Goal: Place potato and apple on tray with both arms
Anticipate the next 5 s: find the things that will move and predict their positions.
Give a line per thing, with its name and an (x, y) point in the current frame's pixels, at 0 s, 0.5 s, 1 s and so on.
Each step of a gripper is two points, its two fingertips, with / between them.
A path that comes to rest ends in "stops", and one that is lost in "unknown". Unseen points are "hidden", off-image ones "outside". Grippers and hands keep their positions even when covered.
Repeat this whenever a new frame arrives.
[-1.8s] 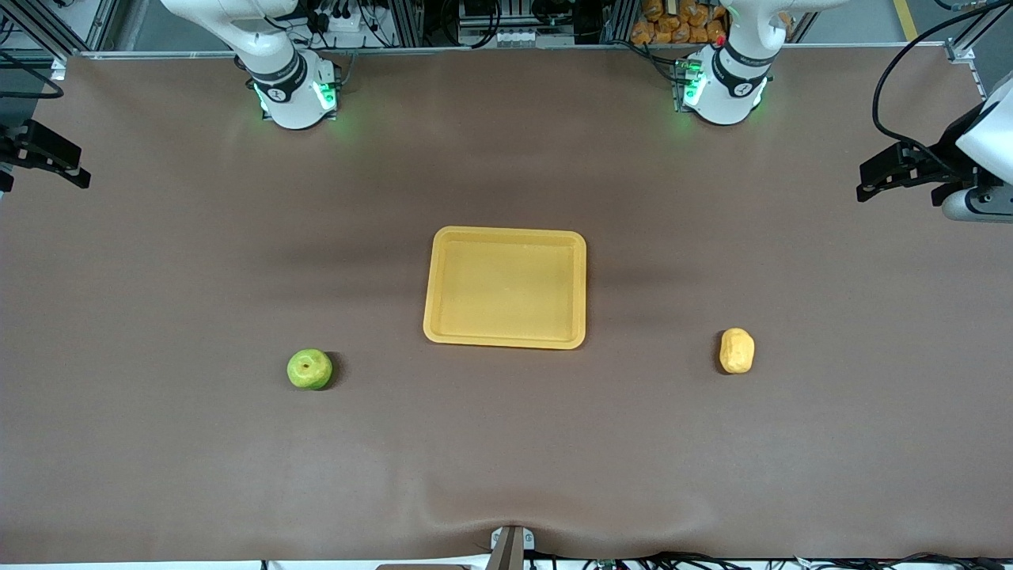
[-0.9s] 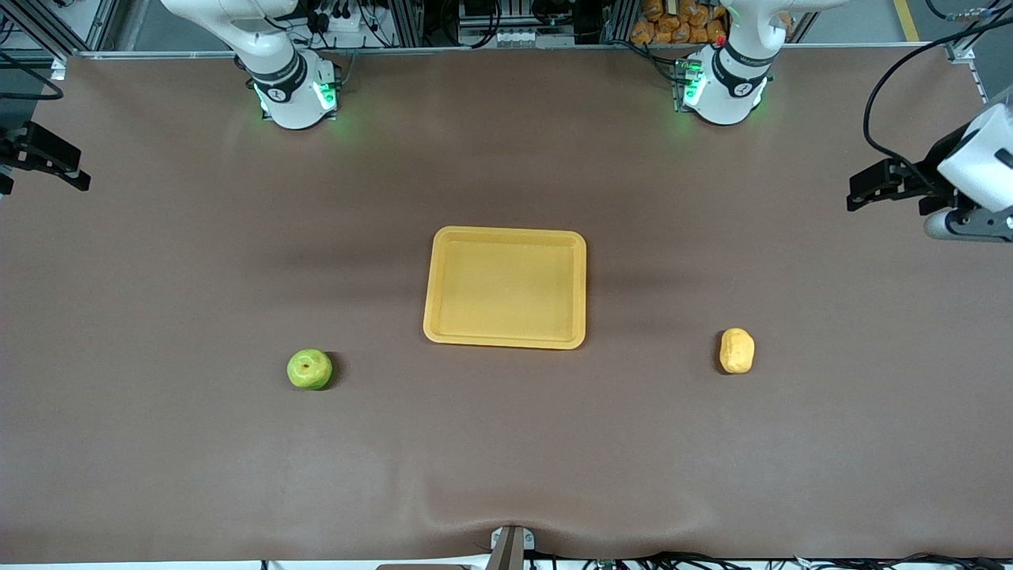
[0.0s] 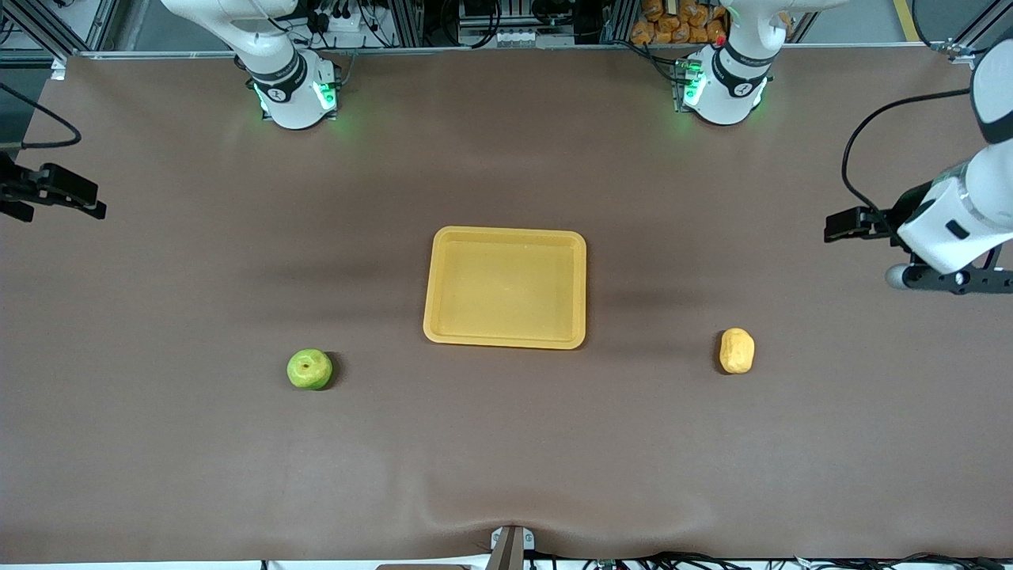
yellow potato: (736, 350) (736, 350) (736, 350) (736, 350) (736, 350) (736, 350) (736, 350) (736, 350) (739, 346) (753, 327) (741, 306)
robot's left gripper: (832, 242)/(894, 245) (821, 267)/(880, 270) (810, 292)/(866, 291) (792, 313)/(845, 311) (773, 329)/(822, 327) (750, 344)/(795, 341) (726, 352)/(769, 351) (720, 358)/(757, 357) (726, 362)/(752, 361) (744, 353)/(771, 351) (741, 318)/(770, 314)
robot's right gripper: (35, 216)/(101, 213) (53, 236)/(115, 234) (71, 255)/(130, 253) (91, 278)/(147, 276) (130, 296)/(180, 294) (175, 306)/(224, 308) (203, 320)/(250, 325) (227, 340)/(272, 345) (247, 357)/(290, 362) (274, 364)/(316, 371) (290, 363)/(332, 370)

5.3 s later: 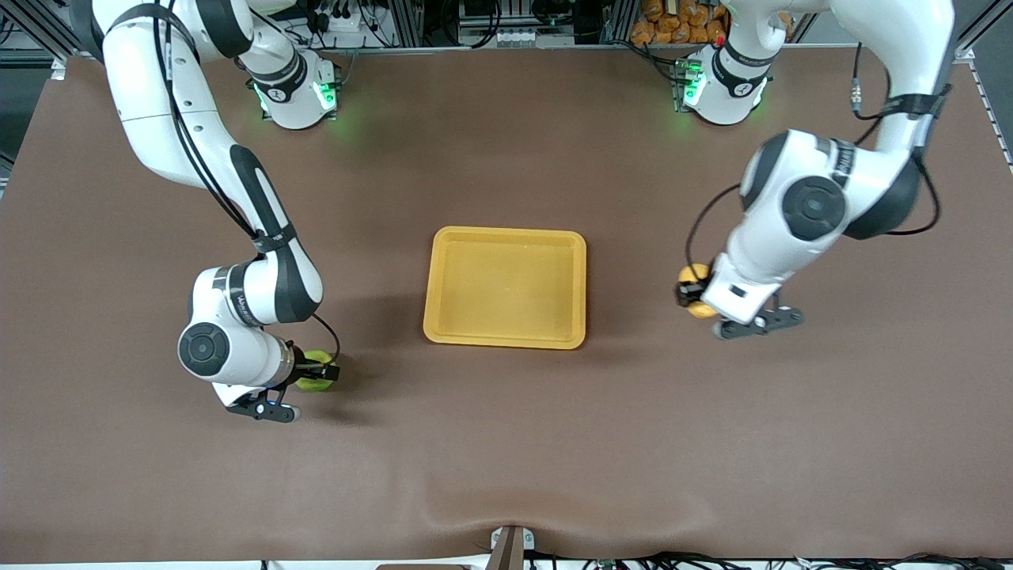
green apple: (313, 370) (310, 372) (307, 364) (303, 355) (313, 343) (348, 328) (401, 309) (437, 300) (452, 293) (458, 287) (460, 286)
yellow potato: (696, 290) (611, 275) hidden hidden hidden (559, 296) stops
robot's left gripper: (688, 304)/(717, 298) (608, 285)/(636, 279) (554, 285)/(579, 279) (552, 290)/(576, 284) (554, 296)/(593, 284) (610, 325)/(656, 306) (716, 352)/(764, 332) (767, 349)/(816, 331) (769, 332)/(818, 318) (810, 313)/(865, 311) (822, 296)/(882, 294)
robot's right gripper: (294, 367)/(330, 374) (289, 369)/(326, 376) (269, 364)/(307, 372) (277, 354)/(317, 360) (290, 339)/(331, 345) (324, 324)/(365, 334) (380, 299)/(420, 310) (419, 298)/(456, 309) (433, 283)/(469, 294) (444, 275)/(479, 287) (443, 276)/(482, 291)

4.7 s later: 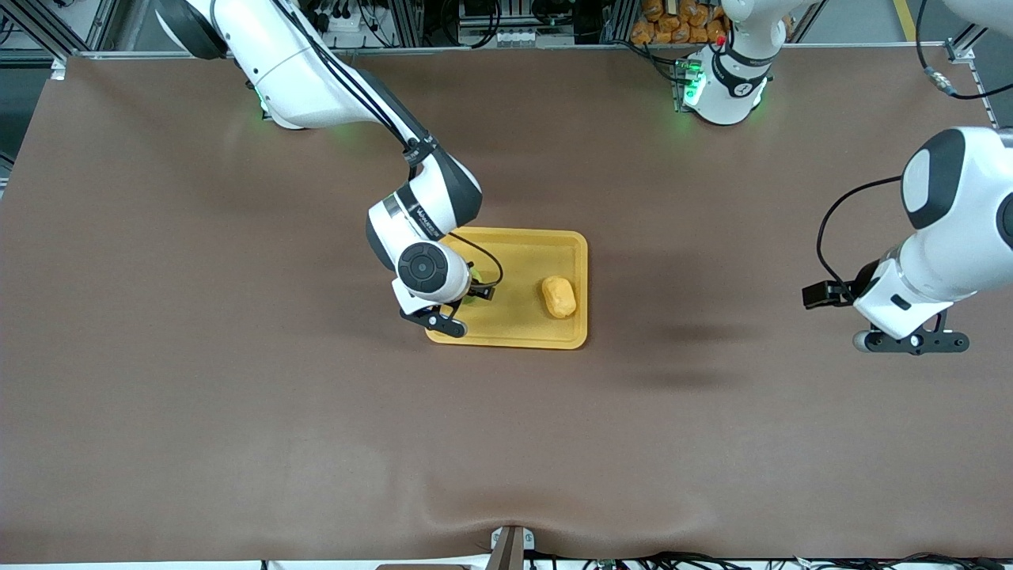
robot's left gripper: (813, 308)/(870, 308) (821, 279)/(882, 278) (842, 220)/(908, 221) (851, 191)/(919, 198) (854, 189)/(924, 195) (850, 189)/(919, 195) stops
robot's right gripper: (445, 277)/(480, 289) (443, 278)/(481, 293) (420, 287)/(461, 306) (361, 295)/(404, 321) (255, 299)/(296, 332) (144, 267)/(191, 293) (75, 216)/(139, 225) (40, 176)/(106, 181) (42, 169)/(108, 170) (30, 179)/(98, 179) (24, 184)/(94, 183)

